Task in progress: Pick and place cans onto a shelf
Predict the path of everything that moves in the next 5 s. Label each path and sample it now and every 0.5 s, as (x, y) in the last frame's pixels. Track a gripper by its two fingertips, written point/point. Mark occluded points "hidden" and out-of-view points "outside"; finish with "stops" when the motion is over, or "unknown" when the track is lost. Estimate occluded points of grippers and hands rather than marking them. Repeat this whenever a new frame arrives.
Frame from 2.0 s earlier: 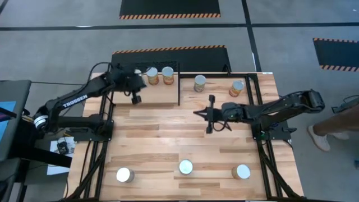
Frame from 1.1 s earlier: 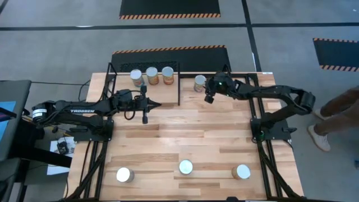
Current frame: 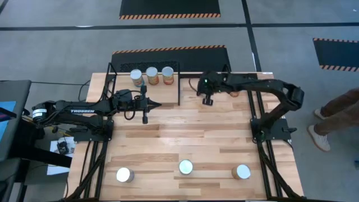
can with pale label: hidden hidden (165, 125) (163, 126) (162, 126) (162, 127) (162, 127) (162, 126) (162, 126) (162, 125) (156, 118)
robot's left gripper: (161, 104)/(161, 104) (161, 104)/(161, 104) (161, 104)/(161, 104) (161, 105)/(161, 105) (161, 106)/(161, 106) (163, 117)/(163, 117) (158, 124)/(158, 126) (161, 126)/(160, 131) (160, 126)/(158, 131) (165, 127)/(165, 131) (159, 121)/(159, 121)
robot's right gripper: (202, 91)/(202, 90) (182, 123)/(182, 123) (164, 125)/(164, 125) (161, 126)/(161, 122) (174, 123)/(174, 122) (187, 123)/(187, 122) (191, 124)/(191, 123) stops

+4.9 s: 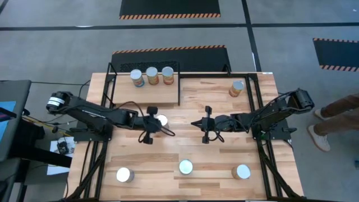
can with pale label: (162, 122) (134, 102) (126, 93) (126, 90) (127, 88) (127, 89) (130, 90) (131, 90) (131, 90) hidden hidden
robot's left gripper: (162, 126)/(162, 126) (133, 105)/(133, 105) (125, 96)/(125, 96) (125, 92)/(125, 92) (127, 90)/(127, 90) (126, 91)/(126, 91) (124, 87)/(124, 87) (129, 89)/(129, 89) (134, 91)/(134, 91) (128, 85)/(128, 85) (131, 85)/(131, 85)

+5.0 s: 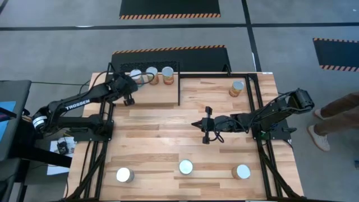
robot's left gripper: (131, 85)/(131, 85) (127, 82)/(127, 82) (129, 84)/(129, 84) (126, 85)/(126, 85) (125, 82)/(125, 82) (125, 81)/(125, 81) (127, 84)/(127, 84) (126, 81)/(126, 81) (145, 93)/(145, 93) (160, 125)/(160, 125) (155, 138)/(155, 138)

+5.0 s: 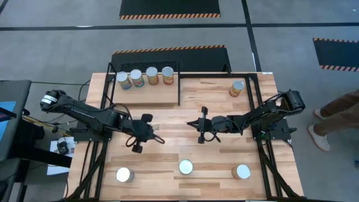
can with silver lid: (125, 175) (125, 175) (125, 175) (127, 165) (132, 139) (137, 112) (133, 98) (128, 94) (125, 92) stops
robot's left gripper: (155, 138)/(155, 138) (131, 152)/(129, 157) (128, 162)/(126, 167) (128, 166)/(127, 168) (135, 147)/(135, 147) (137, 106)/(137, 106) (132, 91)/(132, 91) (125, 88)/(125, 88) (122, 87)/(122, 87) stops

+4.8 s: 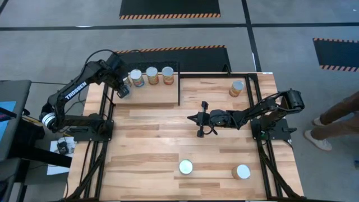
robot's left gripper: (121, 86)/(121, 86) (123, 85)/(123, 85) (123, 84)/(123, 84) (128, 86)/(128, 87) (127, 89)/(127, 89) (123, 88)/(123, 88) (121, 85)/(121, 85) (125, 81)/(125, 81) (147, 97)/(147, 97) (149, 103)/(149, 103) (149, 103)/(149, 103)
robot's right gripper: (187, 118)/(188, 118) (187, 118)/(188, 118) (187, 118)/(188, 118) (187, 118)/(188, 117) (188, 119)/(188, 118) (188, 119)/(188, 118) (188, 119)/(188, 118) (189, 119)/(189, 119) (196, 114)/(196, 114) (213, 96)/(214, 95) (230, 87)/(236, 84)

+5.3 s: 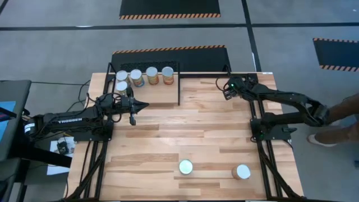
can with orange label: (236, 89) (236, 89) (216, 90) (195, 91) (176, 91) (164, 90) hidden hidden hidden hidden (168, 89)
robot's right gripper: (232, 88)/(238, 85) (234, 87)/(234, 86) (218, 89)/(218, 88) (202, 98)/(202, 98) (173, 93)/(173, 92) (162, 92)/(162, 91) (165, 90)/(165, 90) (165, 92)/(165, 92) (165, 92)/(165, 89) (165, 87)/(165, 86) (170, 104)/(170, 103)

